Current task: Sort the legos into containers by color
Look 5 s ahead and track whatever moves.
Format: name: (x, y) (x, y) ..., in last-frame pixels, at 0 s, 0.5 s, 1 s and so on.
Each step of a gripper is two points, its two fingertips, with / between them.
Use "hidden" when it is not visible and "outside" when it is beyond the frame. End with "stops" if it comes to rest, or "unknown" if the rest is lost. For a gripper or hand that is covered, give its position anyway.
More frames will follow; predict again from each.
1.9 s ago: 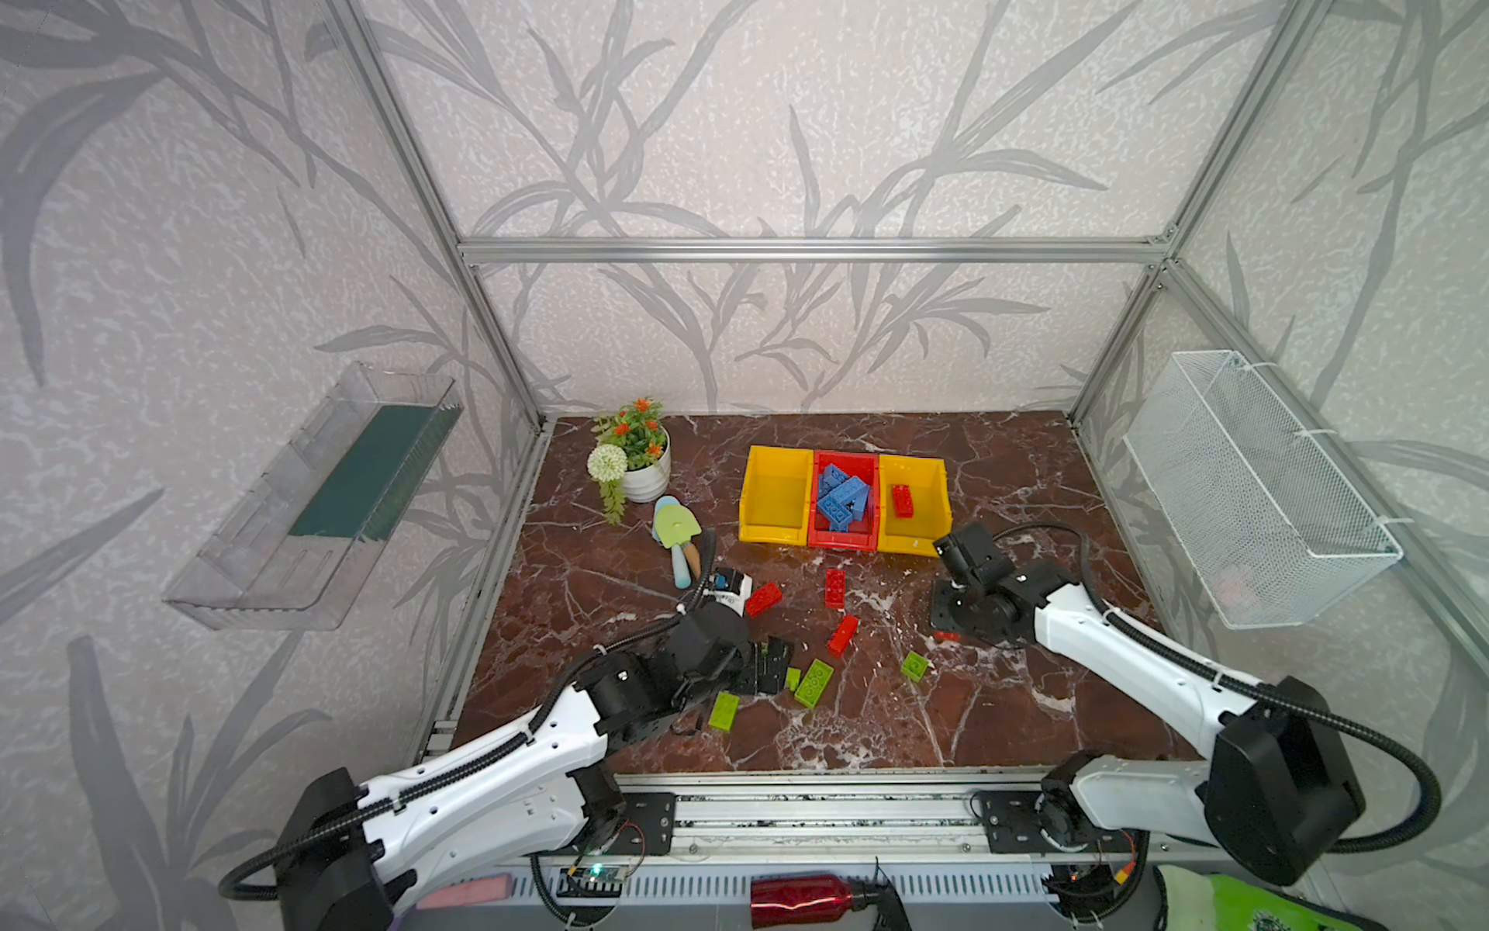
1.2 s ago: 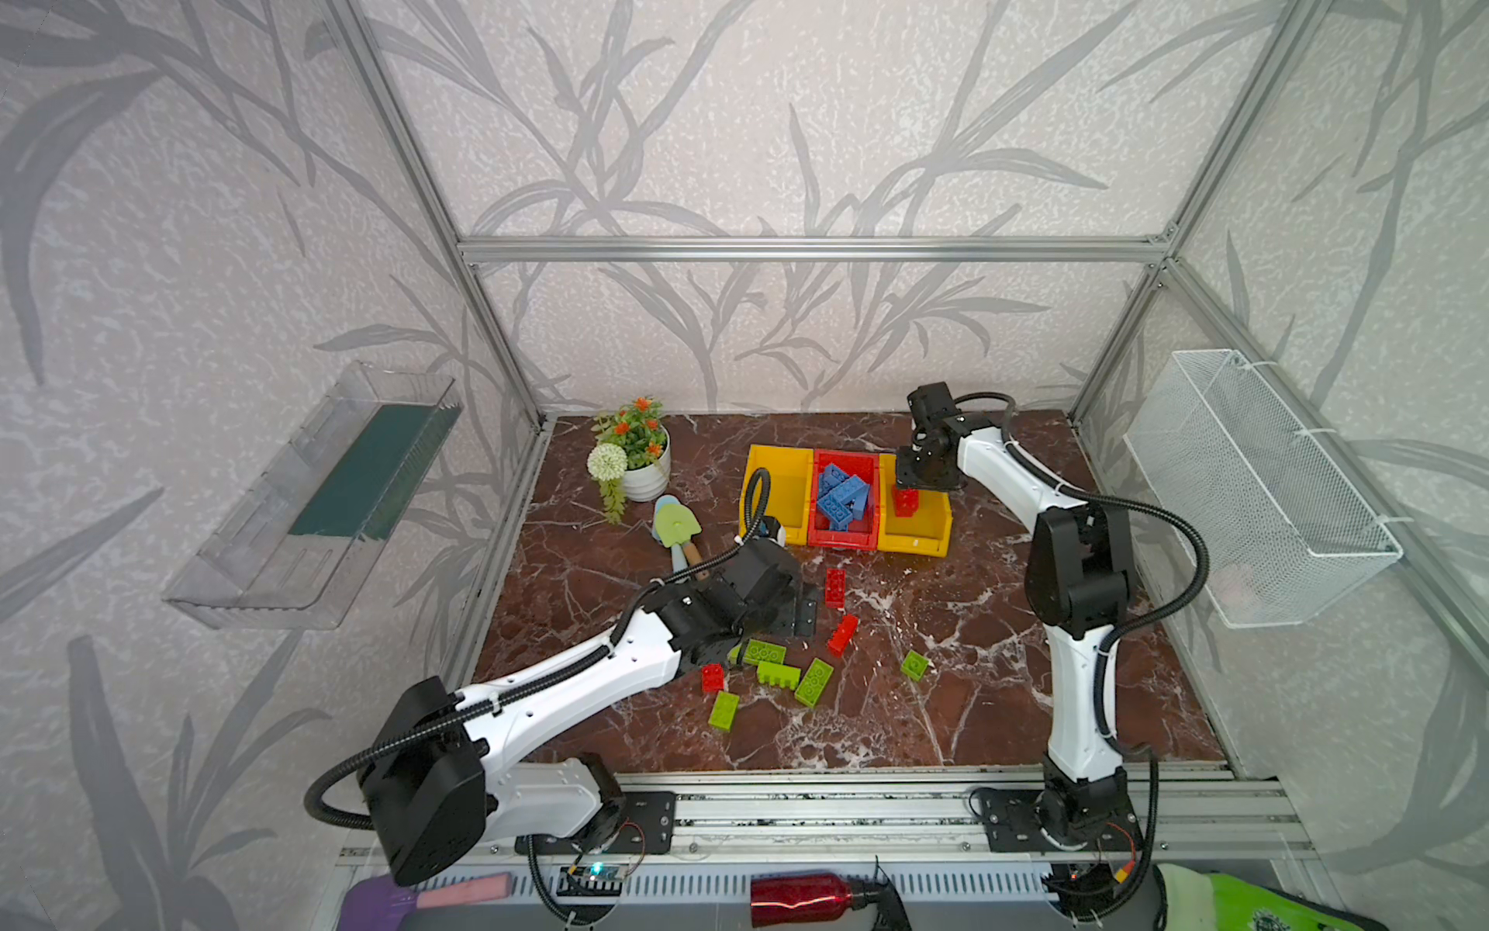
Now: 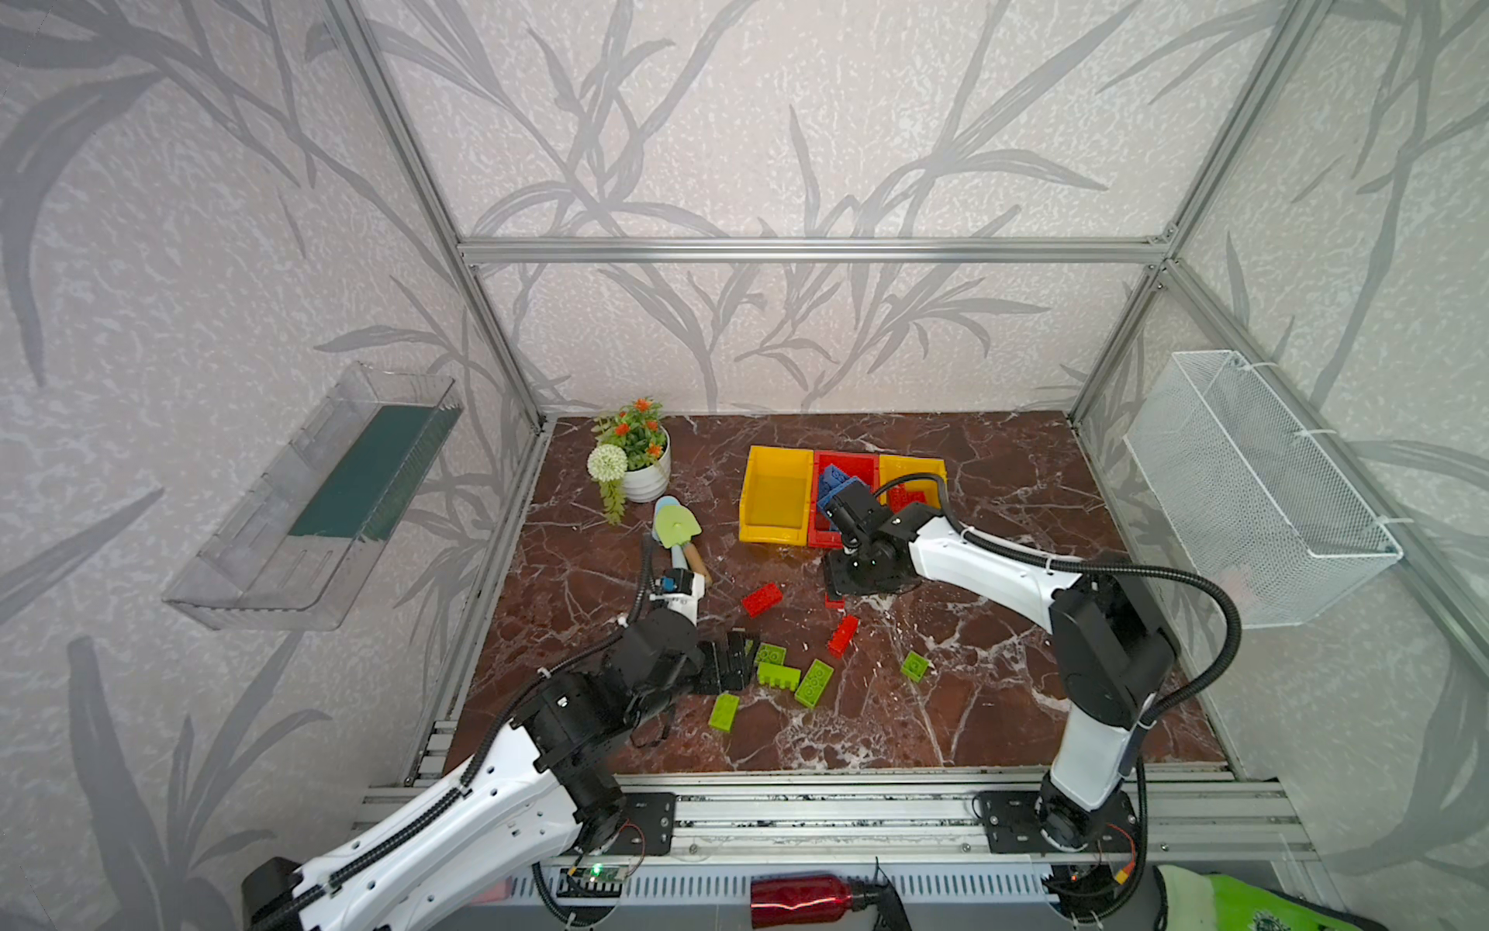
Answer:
red lego brick: (835, 589) hidden hidden hidden (893, 498) hidden (893, 496) (893, 496) (893, 496) (893, 496) hidden
red lego brick: (842, 633) (842, 633) (842, 633) (842, 633) (842, 633) (842, 633) (842, 633) hidden (853, 621) (861, 594) hidden
robot's left gripper: (705, 640)/(760, 641) (694, 648)/(748, 649) (701, 646)/(758, 647) (746, 609)/(803, 613) (767, 589)/(824, 595) (740, 599)/(797, 604) (710, 625)/(766, 628) (698, 636)/(753, 637) (697, 637)/(752, 637) (702, 635)/(759, 636) (716, 605)/(774, 606)
robot's right gripper: (828, 586)/(864, 582) (819, 595)/(843, 593) (835, 572)/(851, 570) (893, 490)/(909, 490) (879, 486)/(914, 486) (881, 518)/(919, 520) (836, 629)/(874, 627) (831, 636)/(862, 638) (836, 632)/(848, 632) (880, 527)/(891, 528) (887, 496)/(897, 496)

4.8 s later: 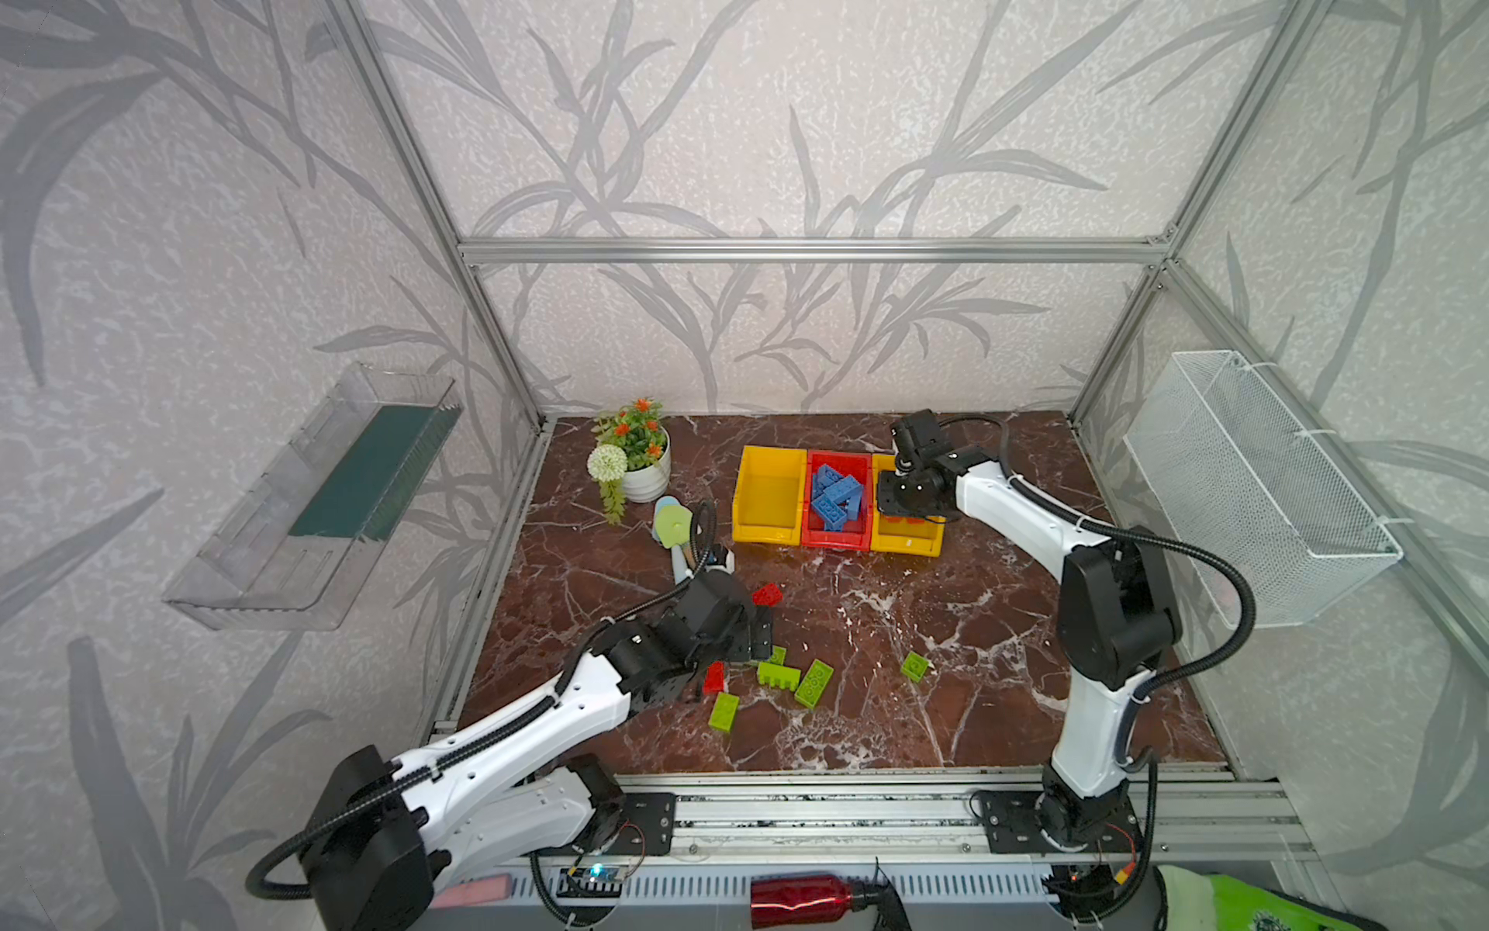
red lego brick: (763, 598) hidden hidden hidden hidden hidden hidden hidden (921, 528) stops
robot's left gripper: (713, 618)/(771, 619) (718, 595)/(775, 596) (725, 588)/(780, 594) (726, 592)/(773, 603) (744, 601)/(778, 613) (759, 597)/(773, 602) (824, 512)/(838, 516) (898, 499)/(912, 499) (908, 497)/(934, 494) (894, 500)/(929, 498) (794, 553)/(833, 552)
robot's right gripper: (882, 500)/(894, 501) (896, 487)/(908, 487) (880, 491)/(924, 493) (895, 524)/(946, 526) (903, 531)/(955, 532) (910, 538)/(962, 540) (937, 586)/(990, 591) (957, 586)/(1012, 593) (964, 584)/(1020, 592) (961, 584)/(1016, 593) (947, 584)/(999, 591)

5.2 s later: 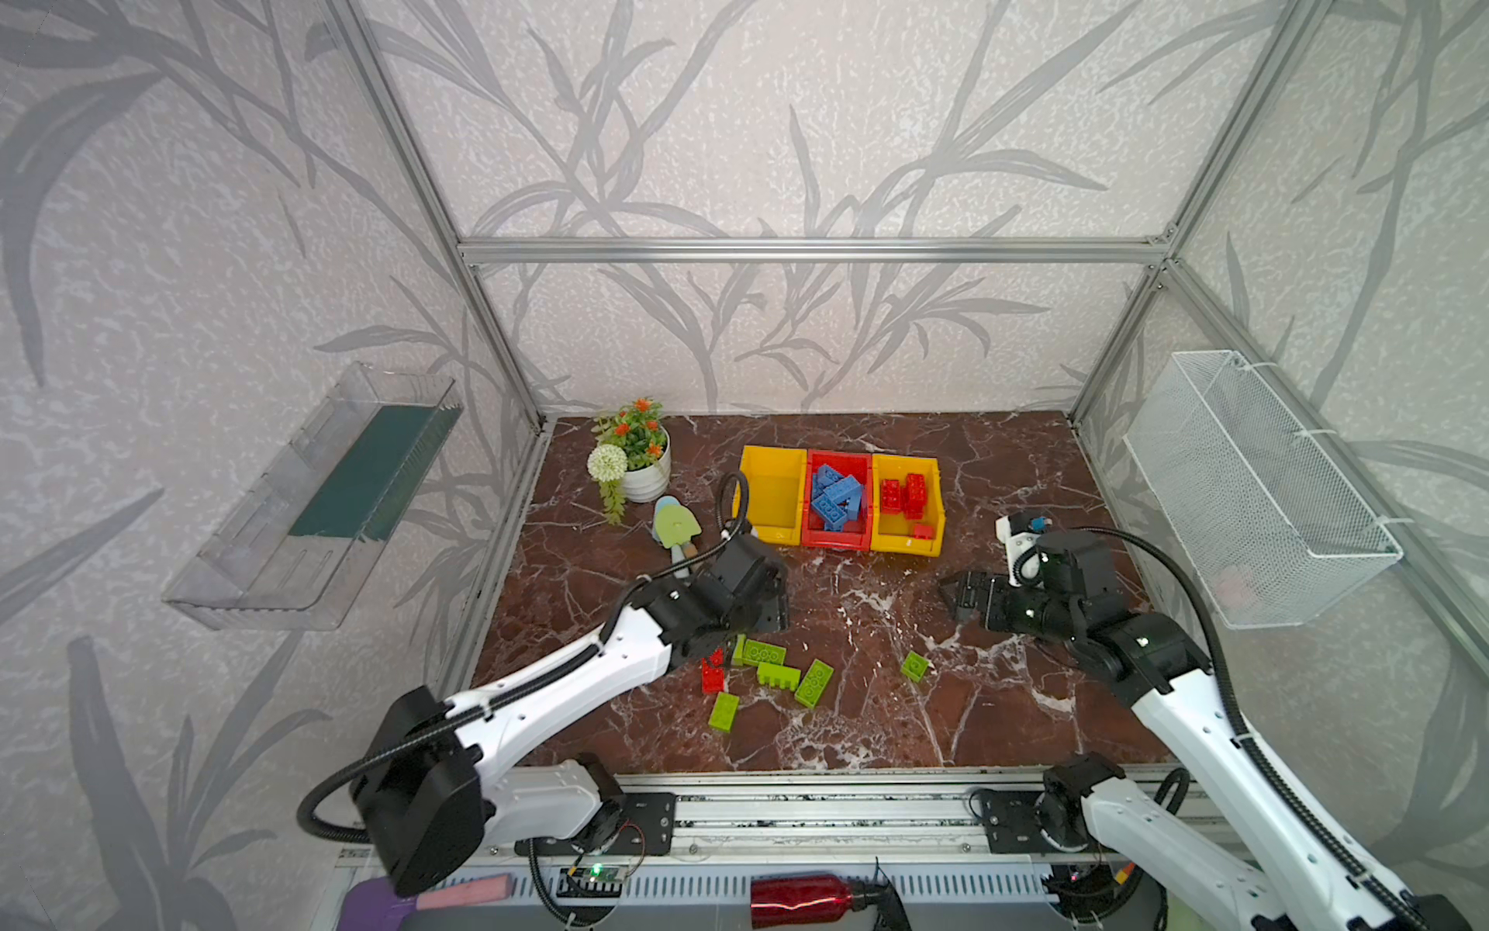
long red lego brick: (712, 673) (712, 673) hidden (712, 677) (721, 659) (778, 565) (870, 489) hidden (905, 521) stops
robot's left gripper: (748, 601)/(788, 598) (694, 654)/(734, 645) (689, 669)/(727, 661) (702, 663)/(722, 658) (708, 645)/(724, 641) (775, 535)/(792, 533) (888, 457)/(903, 457) (903, 472)/(927, 473) (888, 480)/(922, 479) (780, 565)/(823, 567) (720, 622)/(762, 620)
robot's right gripper: (937, 586)/(988, 591) (898, 609)/(951, 604) (898, 605)/(951, 600) (899, 604)/(953, 600) (900, 603)/(954, 598) (913, 597)/(968, 593) (942, 588)/(999, 588) (955, 584)/(1014, 588) (957, 591)/(1016, 594) (942, 602)/(997, 603) (912, 623)/(967, 616)

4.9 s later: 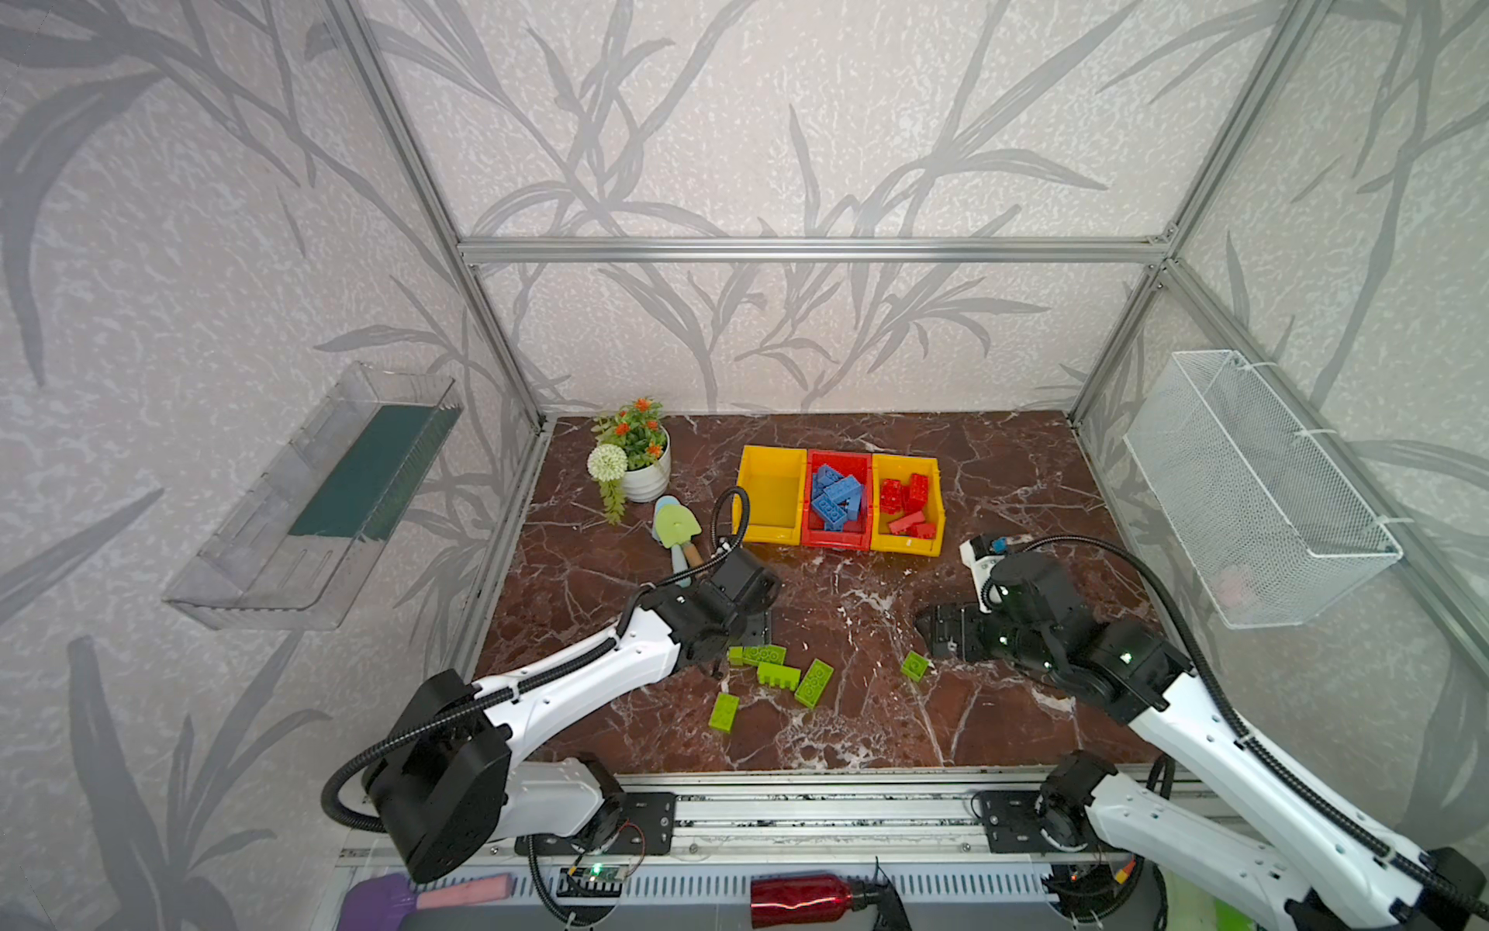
robot's left gripper: (724, 618)/(766, 617) (717, 623)/(755, 621) (715, 643)/(747, 640) (726, 642)/(742, 640) (716, 642)/(732, 641) (714, 645)/(732, 643) (716, 644)/(728, 643) (755, 523)/(765, 522) (760, 490)/(784, 488) (746, 520)/(783, 517) (731, 630)/(783, 629)
robot's right gripper: (916, 619)/(971, 614) (912, 618)/(968, 613) (908, 617)/(964, 611) (909, 615)/(965, 611) (909, 615)/(965, 611) (909, 615)/(965, 611) (910, 615)/(966, 610) (907, 613)/(963, 607) (883, 591)/(938, 582) (877, 587)/(930, 578) (870, 610)/(923, 598)

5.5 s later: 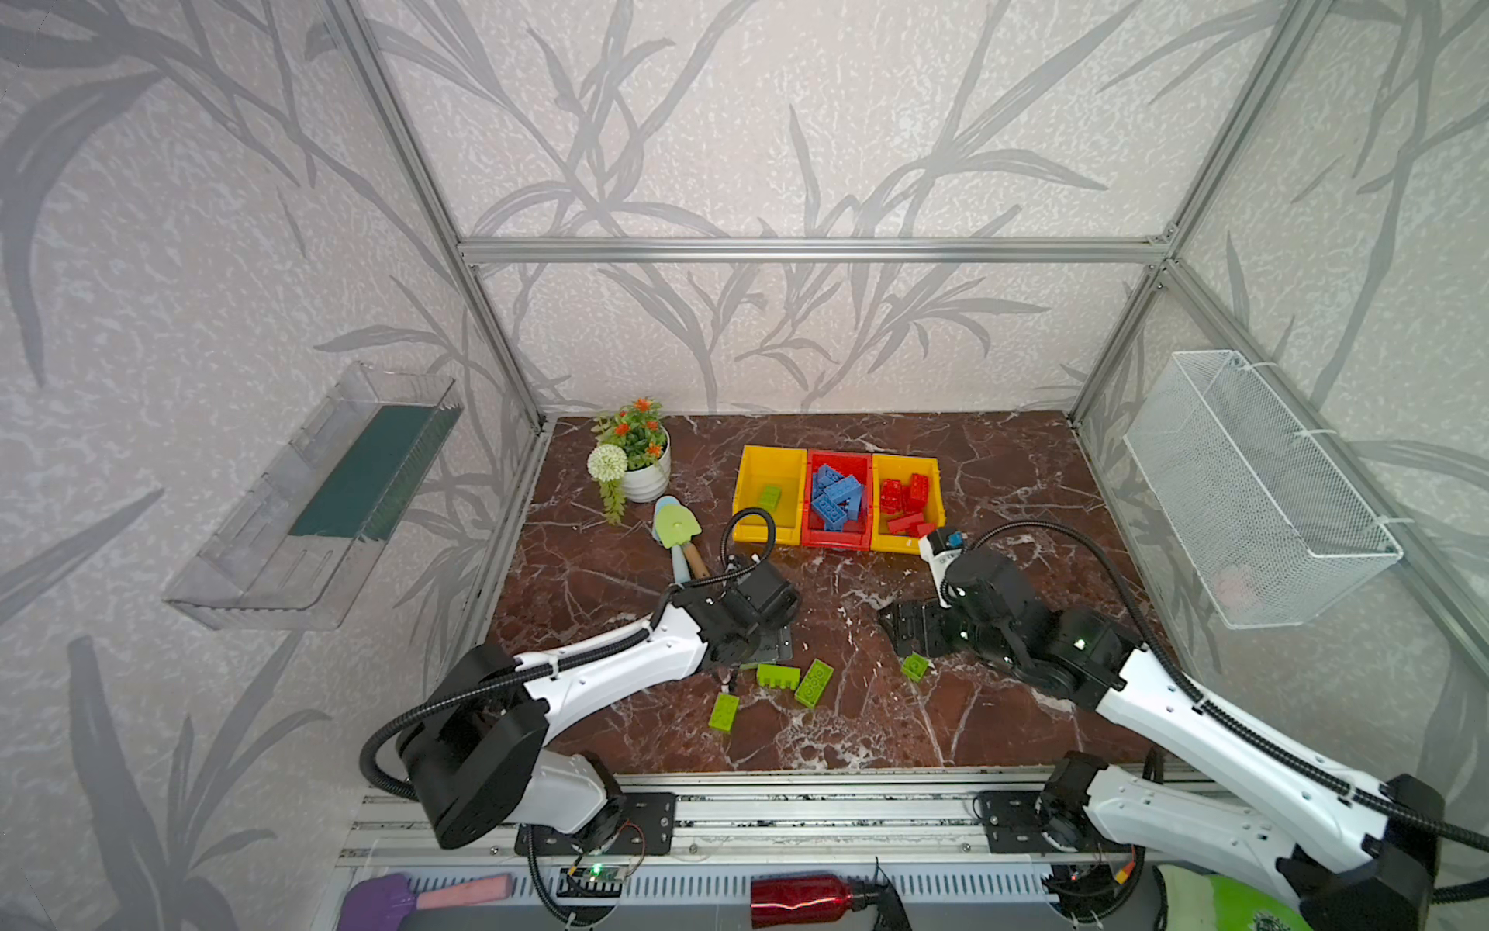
robot's left gripper: (725, 645)/(781, 638) (731, 660)/(779, 655) (740, 659)/(775, 657) (750, 594)/(785, 592) (757, 500)/(790, 496) (753, 489)/(801, 483) (734, 588)/(789, 586) (747, 655)/(804, 655) (750, 668)/(806, 667) (755, 674)/(802, 675) (757, 674)/(793, 675)
robot's right gripper: (880, 616)/(934, 604) (884, 622)/(938, 610) (885, 621)/(940, 608) (889, 618)/(944, 605) (899, 607)/(955, 599) (901, 599)/(956, 595) (898, 599)/(951, 593) (893, 622)/(946, 612) (901, 627)/(955, 618) stops

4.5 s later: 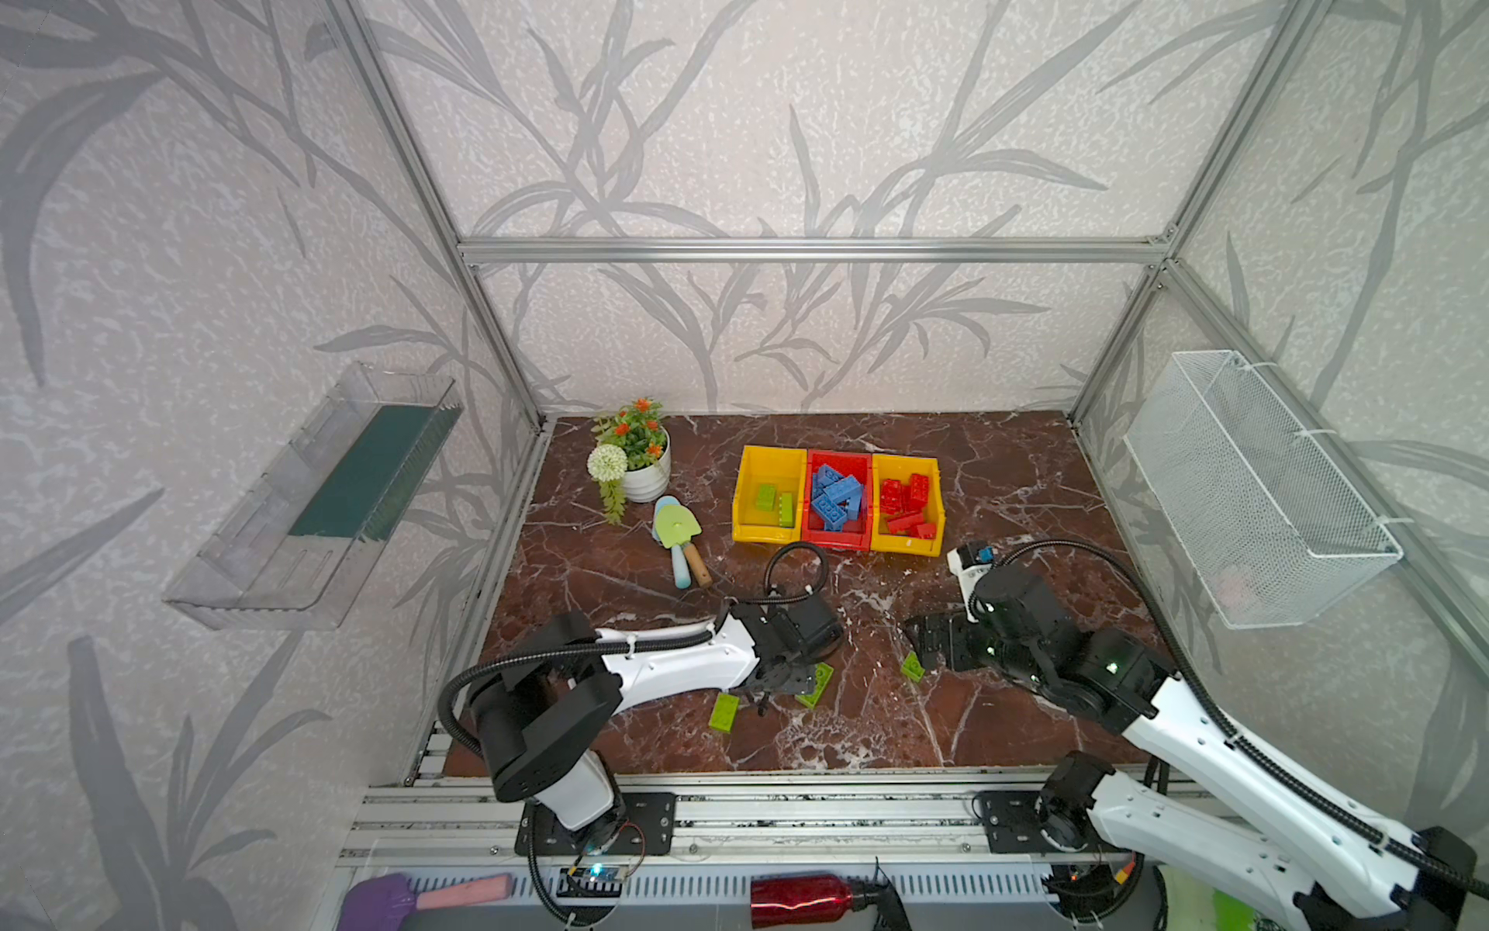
robot's left gripper: (756, 674)/(801, 676) (755, 673)/(791, 674) (747, 544)/(783, 539) (747, 485)/(779, 480) (746, 494)/(791, 487) (761, 601)/(810, 608) (793, 649)/(839, 666) (803, 673)/(837, 688) (807, 673)/(823, 680) (787, 519)/(804, 521) (774, 462)/(789, 462)
robot's right gripper: (905, 627)/(960, 618) (908, 628)/(963, 620) (907, 622)/(963, 613) (907, 605)/(964, 600) (905, 596)/(960, 593) (913, 608)/(967, 605) (921, 641)/(976, 636) (928, 644)/(983, 641) (929, 643)/(985, 640) (919, 615)/(977, 610) (922, 581)/(978, 584)

